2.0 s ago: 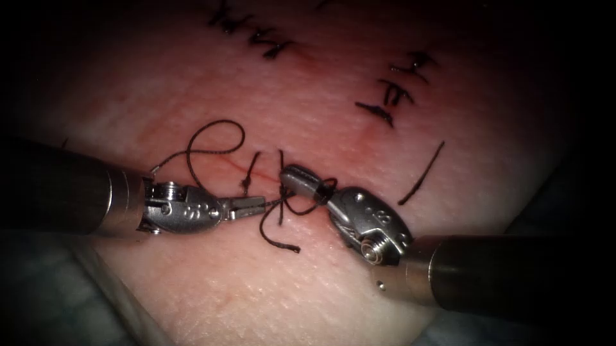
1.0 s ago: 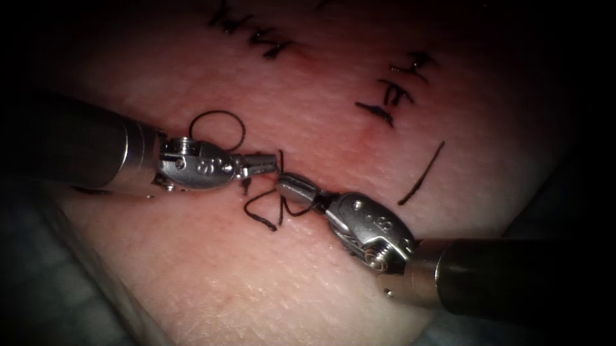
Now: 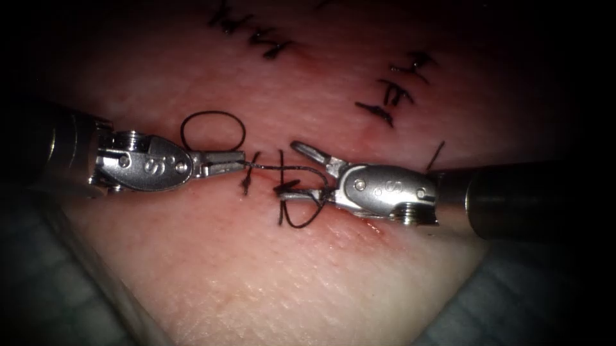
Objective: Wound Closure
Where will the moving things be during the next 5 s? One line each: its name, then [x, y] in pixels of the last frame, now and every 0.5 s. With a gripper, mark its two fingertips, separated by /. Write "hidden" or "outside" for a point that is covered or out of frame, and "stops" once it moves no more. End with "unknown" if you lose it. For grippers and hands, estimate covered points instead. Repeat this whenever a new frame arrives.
black suture thread: [255, 164] [247, 173] [244, 175] [245, 173] [247, 172] [248, 169] [254, 164] [264, 156] [264, 154] stops
left gripper: [244, 156]/[244, 166] [236, 177]/[236, 187] [229, 190]/[229, 202] [230, 198]/[230, 208] [229, 201]/[229, 211] [234, 194]/[234, 204] [252, 165]/[252, 176] [276, 128]/[276, 139] [286, 113]/[286, 123] [303, 134]/[302, 143] [294, 147]/[293, 156]
right gripper: [294, 145]/[280, 195] [292, 153]/[285, 205] [278, 129]/[267, 175] [282, 123]/[271, 157] [289, 118]/[279, 149] [299, 106]/[290, 140] [308, 111]/[302, 154] [294, 155]/[294, 167] [289, 162]/[288, 176] [284, 170]/[282, 181] [277, 137]/[273, 146]

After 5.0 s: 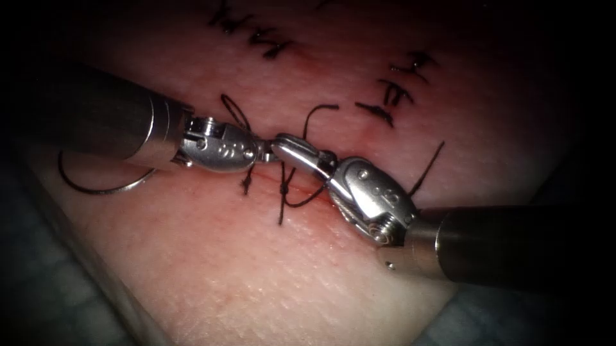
left gripper: [294, 147]/[293, 156] [298, 150]/[298, 159] [303, 153]/[303, 163] [308, 157]/[308, 166] [305, 158]/[305, 168] [303, 159]/[302, 169] [298, 160]/[298, 169] [295, 160]/[295, 170] [285, 146]/[285, 155] [291, 129]/[290, 137] [297, 91]/[297, 99]
right gripper: [277, 137]/[273, 146] [289, 130]/[285, 137] [300, 123]/[296, 129] [312, 115]/[307, 120] [306, 114]/[289, 118] [301, 112]/[271, 117] [291, 111]/[264, 116] [285, 116]/[274, 120] [292, 119]/[287, 124] [293, 127]/[287, 132] [285, 146]/[279, 152]

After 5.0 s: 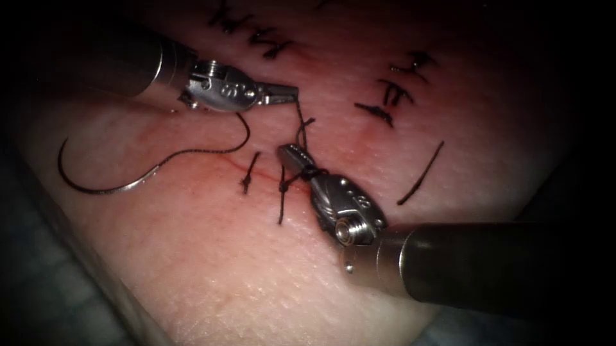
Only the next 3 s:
black suture thread: [257, 142] [252, 132] [246, 131] [245, 130] [244, 129] stops
left gripper: [297, 91]/[297, 99] [291, 55]/[291, 63] [285, 36]/[285, 44] [281, 27]/[281, 35] [277, 18]/[277, 26] [276, 28]/[276, 36] [272, 30]/[272, 37]
right gripper: [285, 146]/[279, 152] [282, 171]/[277, 177] [278, 187]/[272, 194] [267, 204]/[262, 211] [256, 221]/[252, 229] [252, 223]/[247, 231] [250, 223]/[246, 231]

